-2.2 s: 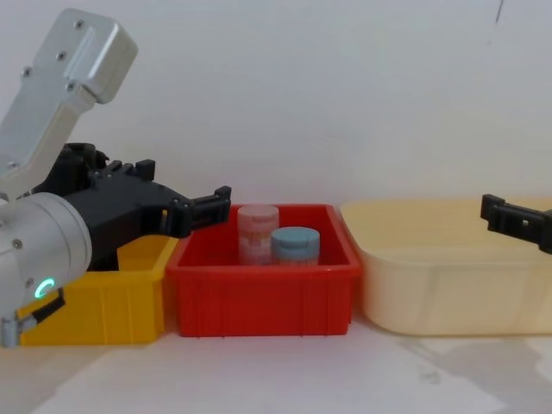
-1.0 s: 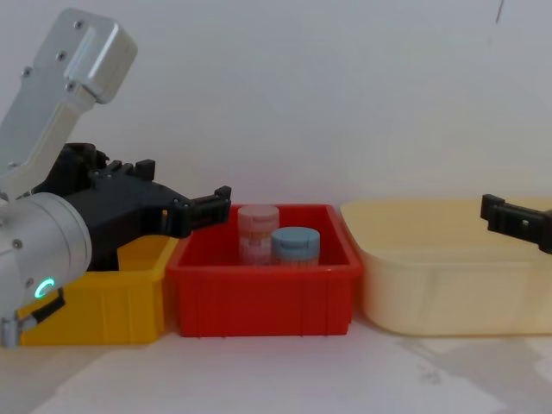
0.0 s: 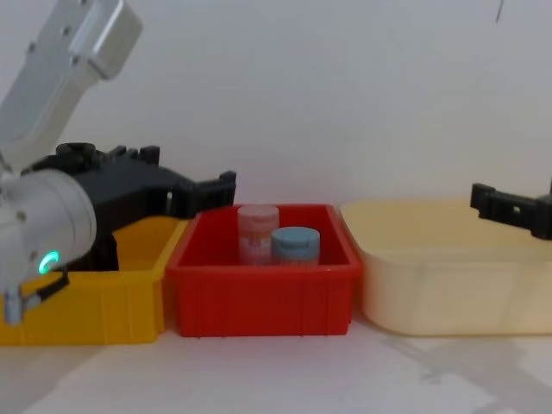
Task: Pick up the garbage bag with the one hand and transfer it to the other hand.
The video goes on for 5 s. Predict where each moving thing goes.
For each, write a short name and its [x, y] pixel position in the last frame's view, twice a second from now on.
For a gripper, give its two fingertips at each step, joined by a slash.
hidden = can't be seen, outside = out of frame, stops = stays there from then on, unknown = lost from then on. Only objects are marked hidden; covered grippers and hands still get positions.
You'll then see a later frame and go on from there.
left gripper: [230, 187]/[153, 159] [174, 125]/[136, 117] [108, 114]/[89, 114] [36, 136]/[21, 137] [37, 157]/[23, 157] [60, 170]/[45, 168] [80, 177]/[62, 173] [101, 180]/[80, 176] [119, 180]/[93, 175] [123, 179]/[97, 174] [125, 179]/[98, 174]
right gripper: [475, 198]/[550, 186] [406, 143]/[445, 140] [339, 123]/[362, 124] [272, 127]/[295, 129] [251, 146]/[274, 147] [254, 167]/[279, 165] [259, 181]/[282, 178] [262, 194]/[285, 190] [255, 208]/[278, 202] [244, 217]/[267, 210] [243, 220]/[266, 212]

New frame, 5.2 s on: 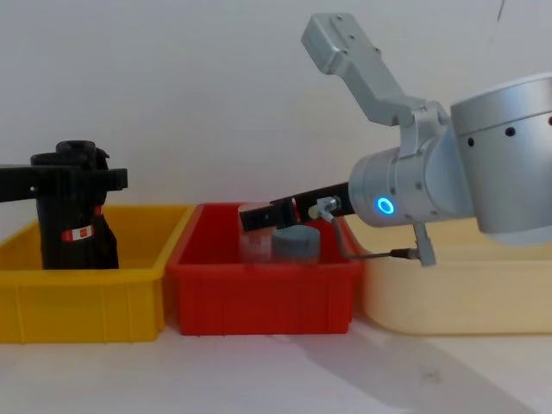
black garbage bag roll: [66, 236] [66, 236] [66, 236] [66, 236] [69, 236] [73, 236] [73, 236] [73, 236] [74, 221] [74, 206] [87, 165]
toothpick jar with blue lid: [295, 268] [295, 268] [295, 268] [298, 268] [298, 267] [298, 267] [298, 267] [298, 267] [298, 254] [297, 240] [307, 203]
left gripper: [125, 179]/[98, 174] [125, 179]/[98, 174] [125, 179]/[98, 174] [125, 179]/[98, 174] [121, 179]/[100, 174] [111, 178]/[101, 175] [109, 178]/[101, 175] [106, 178]/[100, 175] [108, 163]/[102, 161] [111, 148]/[103, 147] [124, 106]/[116, 106]
right gripper: [242, 221]/[266, 213] [250, 233]/[272, 223] [257, 244]/[278, 233] [265, 245]/[278, 237] [267, 245]/[278, 237] [267, 245]/[278, 237] [267, 245]/[278, 237] [267, 245]/[278, 237] [266, 229]/[277, 222] [265, 213]/[276, 207] [276, 171]/[288, 168]

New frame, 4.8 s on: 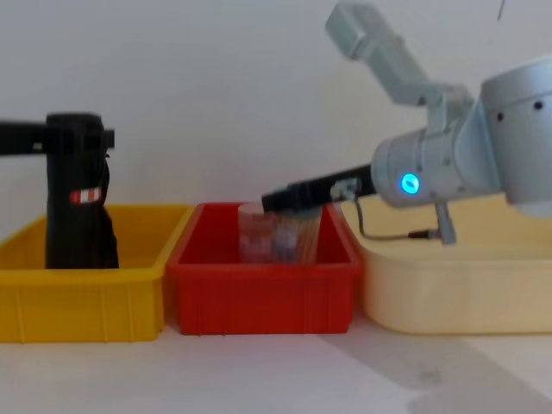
black garbage bag roll: [74, 198] [111, 116] [169, 66] [230, 54] [290, 50] [340, 47] [346, 46] stops
toothpick jar with blue lid: [297, 232] [333, 156] [405, 120] [450, 122] [486, 131] [508, 154] [475, 229] [461, 243] stops
left gripper: [112, 139]/[104, 138] [148, 57]/[138, 58] [204, 8]/[193, 11] [258, 0]/[247, 2] [310, 0]/[299, 1] [352, 0]/[343, 0] [358, 0]/[349, 0] stops
right gripper: [264, 204]/[276, 198] [303, 124]/[314, 123] [376, 89]/[386, 89] [421, 91]/[430, 91] [457, 100]/[466, 99] [484, 108]/[494, 107] [474, 114]/[488, 111] [461, 112]/[475, 110] [421, 100]/[438, 99] [358, 84]/[378, 85] [338, 75]/[367, 72]

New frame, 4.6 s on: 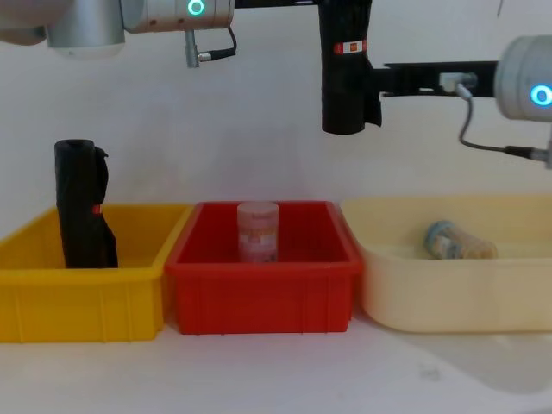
black garbage bag roll: [347, 46] [347, 46] [347, 46] [347, 46] [347, 46] [347, 46] [347, 46] [346, 47] [345, 49] [361, 46] [436, 45]
left gripper: [360, 0]/[350, 0] [360, 0]/[350, 0] [360, 0]/[350, 0] [360, 0]/[350, 0] [360, 0]/[350, 0] [360, 0]/[350, 0] [360, 0]/[350, 0] [360, 0]/[350, 0] [358, 0]/[343, 0] [354, 0]/[335, 0] [354, 0]/[333, 0]
right gripper: [345, 81]/[365, 82] [336, 73]/[367, 70] [326, 65]/[370, 58] [318, 63]/[367, 53] [311, 63]/[362, 52] [304, 66]/[356, 53] [312, 66]/[346, 58] [312, 67]/[342, 60] [312, 69]/[342, 61] [329, 66]/[357, 58] [404, 65]/[431, 59]

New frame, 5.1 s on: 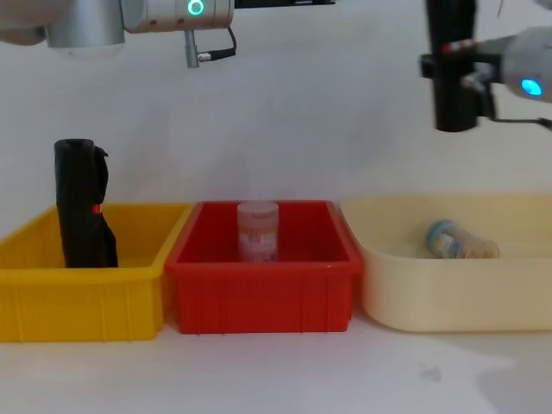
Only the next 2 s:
black garbage bag roll: [454, 45] [520, 86] [541, 216] [542, 270] [536, 273]
right gripper: [422, 66]/[448, 59] [486, 105]/[511, 97] [488, 127]/[540, 110] [491, 139]/[550, 118] [493, 141]/[550, 120]

